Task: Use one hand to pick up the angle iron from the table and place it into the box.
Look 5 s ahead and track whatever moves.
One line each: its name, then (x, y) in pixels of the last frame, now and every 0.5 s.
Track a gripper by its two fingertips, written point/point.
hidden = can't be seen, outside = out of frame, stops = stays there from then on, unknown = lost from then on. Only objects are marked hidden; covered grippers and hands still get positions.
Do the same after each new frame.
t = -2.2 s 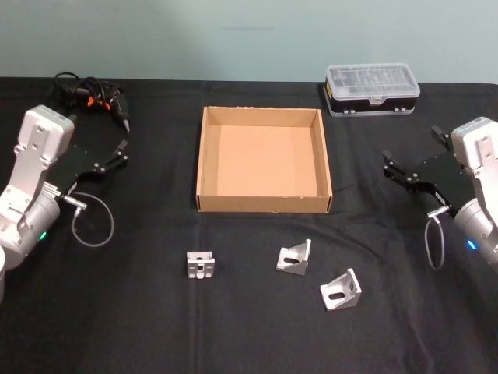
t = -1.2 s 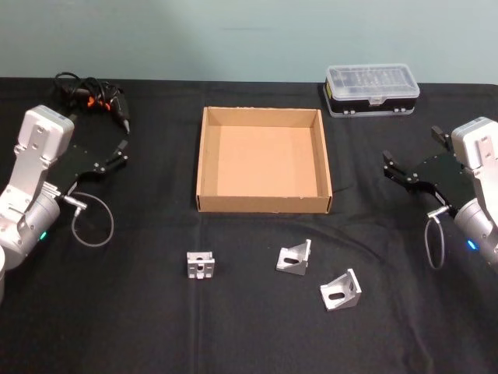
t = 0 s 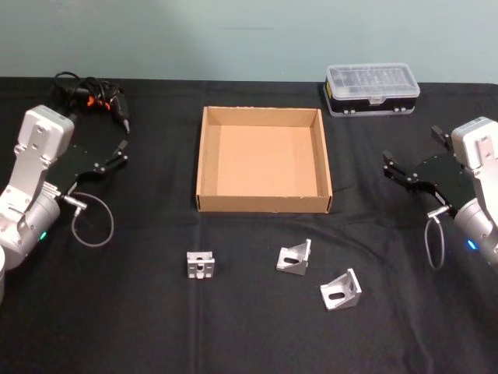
silver angle bracket: (342, 291) (342, 291) (342, 291) (342, 291) (342, 291) (342, 291) (342, 291) (342, 291) (341, 290) (340, 287) (344, 267)
robot's right gripper: (387, 156)/(433, 132) (387, 154)/(433, 130) (392, 149)/(437, 122) (397, 241)/(419, 194) (381, 311)/(387, 252) (365, 318)/(366, 259) (342, 311)/(345, 256) (336, 310)/(340, 257) (335, 314)/(339, 262) (334, 302)/(337, 272) (335, 298)/(337, 273)

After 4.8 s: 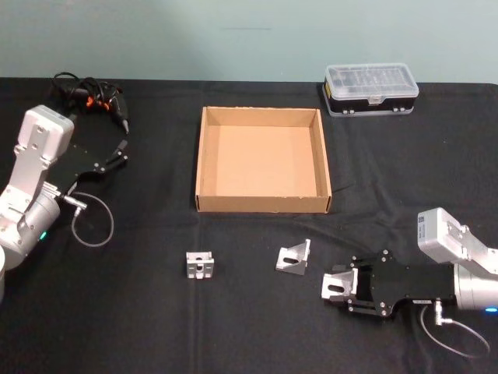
silver angle bracket: (340, 284) (350, 240) (321, 194) (292, 147) (268, 115) (263, 139) (262, 143) (263, 151) stops
robot's right gripper: (335, 299)/(337, 274) (343, 251)/(348, 227) (334, 129)/(346, 109) (277, 105)/(289, 89) (256, 123)/(268, 108) (252, 147)/(264, 133) (251, 148)/(263, 134) (246, 155)/(268, 128) (245, 157)/(270, 127) (256, 143)/(283, 110) (293, 191)/(317, 150)

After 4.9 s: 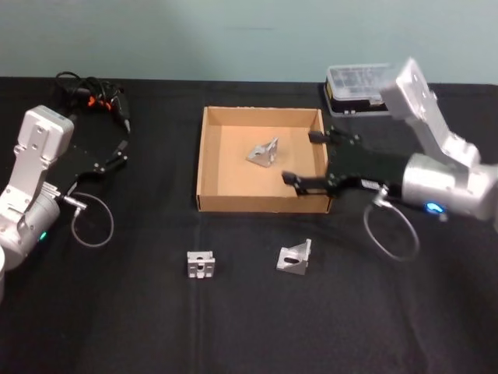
silver angle bracket: (294, 258) (294, 258) (294, 258) (294, 258) (294, 258) (294, 258) (294, 258) (295, 255) (289, 212) (284, 169) (288, 134)
robot's right gripper: (286, 177)/(311, 137) (308, 236)/(328, 192) (311, 268)/(329, 225) (298, 277)/(317, 236) (291, 277)/(309, 235) (285, 276)/(304, 234) (284, 273)/(301, 235) (289, 264)/(297, 244) (287, 255)/(295, 235) (276, 190)/(286, 170) (279, 128)/(291, 113)

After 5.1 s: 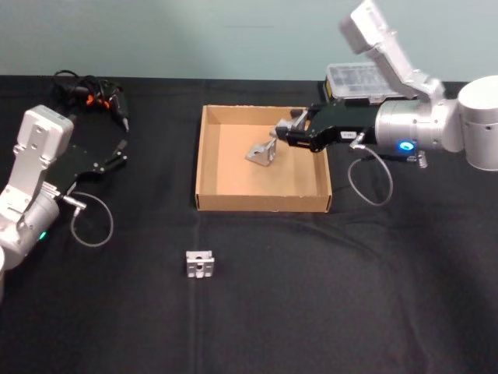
silver angle bracket: (289, 128) (296, 146) (291, 152) (287, 158) (287, 162) (286, 165) stops
robot's right gripper: (282, 133)/(294, 119) (285, 152)/(297, 138) (280, 162)/(291, 148) (279, 164)/(290, 150) (275, 170)/(295, 143) (273, 172)/(296, 140) (263, 153)/(286, 118) (253, 177)/(272, 135) (228, 233)/(237, 178) (216, 272)/(220, 213) (203, 287)/(210, 233)

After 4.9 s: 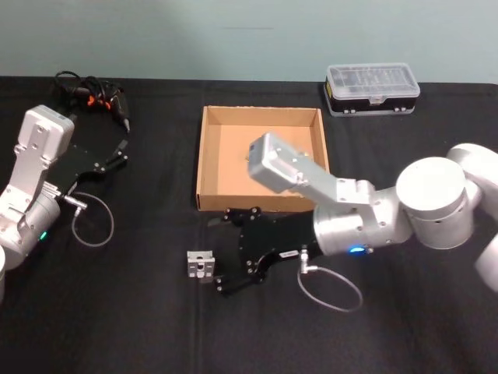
silver angle bracket: (201, 264) (201, 264) (201, 264) (201, 264) (201, 264) (201, 246) (201, 228) (209, 205) (226, 175) (244, 146) (242, 157)
robot's right gripper: (207, 283)/(213, 229) (194, 292)/(203, 241) (192, 291)/(202, 241) (192, 288)/(200, 245) (194, 276)/(198, 255) (198, 267)/(198, 262) (198, 259)/(199, 254) (206, 180)/(208, 176) (232, 133)/(234, 130) (241, 145)/(243, 142) (238, 162)/(239, 159)

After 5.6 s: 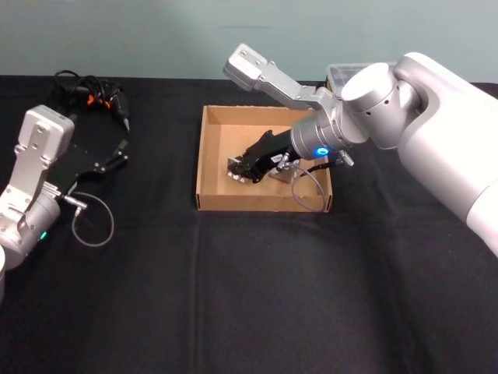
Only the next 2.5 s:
robot's right gripper: (234, 170)/(236, 166) (234, 170)/(236, 166) (228, 178)/(238, 160) (221, 171)/(242, 137) (245, 158)/(273, 127) (270, 174)/(304, 141)

